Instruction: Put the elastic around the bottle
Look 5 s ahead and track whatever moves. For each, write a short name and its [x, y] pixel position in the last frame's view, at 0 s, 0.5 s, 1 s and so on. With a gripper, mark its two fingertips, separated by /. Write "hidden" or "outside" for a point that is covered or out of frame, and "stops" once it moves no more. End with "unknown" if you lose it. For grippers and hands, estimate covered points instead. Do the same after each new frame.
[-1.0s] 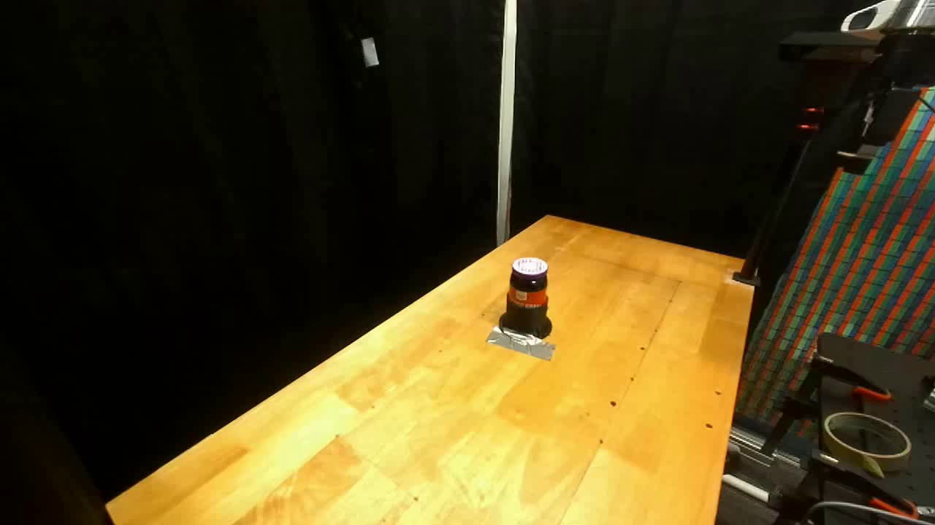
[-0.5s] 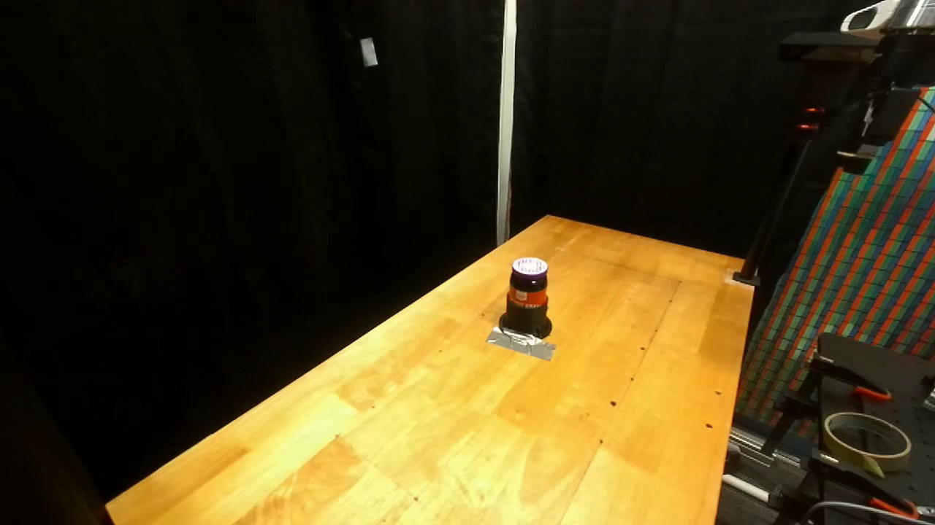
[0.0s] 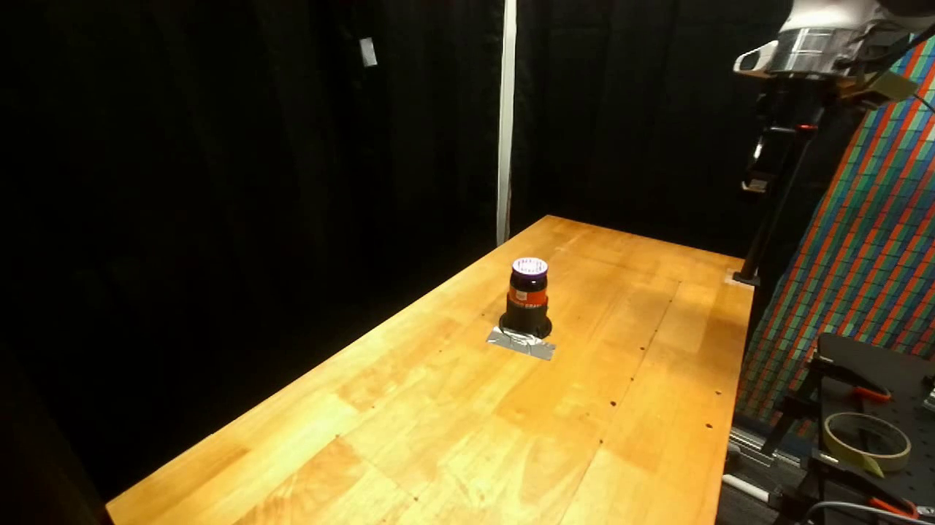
thin beige elastic band: [751, 200] [639, 229] [554, 248] [519, 262] [512, 269] [510, 274] [520, 274] [535, 270] [536, 273] [536, 277] [538, 282]
gripper: [750, 194]/[752, 203] [648, 219]/[638, 231] [566, 235]/[551, 247] [526, 252]/[510, 264] [531, 258]/[513, 270] [524, 271]/[506, 286] [536, 267]/[519, 287] [549, 260]/[539, 281] [547, 258]/[540, 277] [549, 270]/[544, 292] [555, 279]/[549, 302]

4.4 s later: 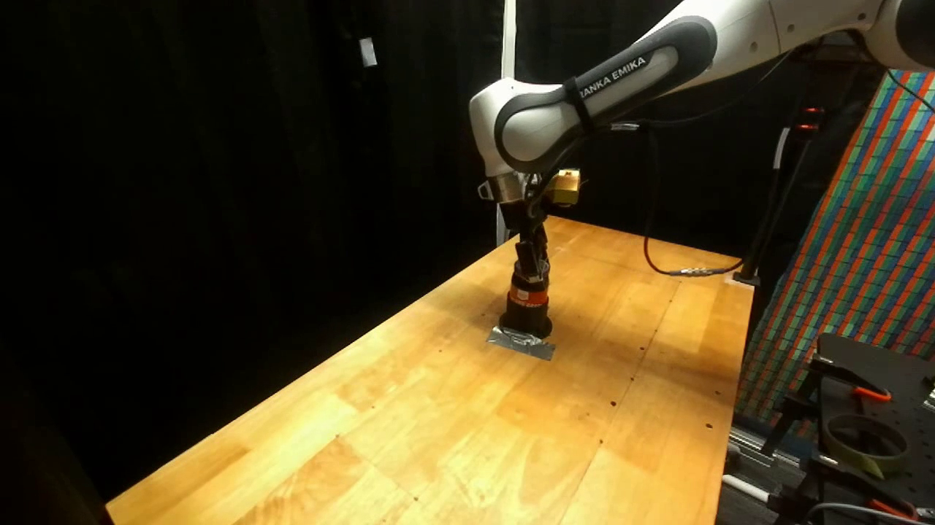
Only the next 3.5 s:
thin beige elastic band: [536, 276] [538, 281] [540, 287] [547, 288] [564, 284] [569, 279] [592, 260] [615, 241]
gripper: [546, 267]/[541, 288] [555, 277]/[550, 301] [555, 283]/[547, 308] [569, 285]/[565, 297] [614, 288]/[614, 293] [600, 283]/[599, 288] [576, 220]/[575, 225] [616, 218]/[608, 240]

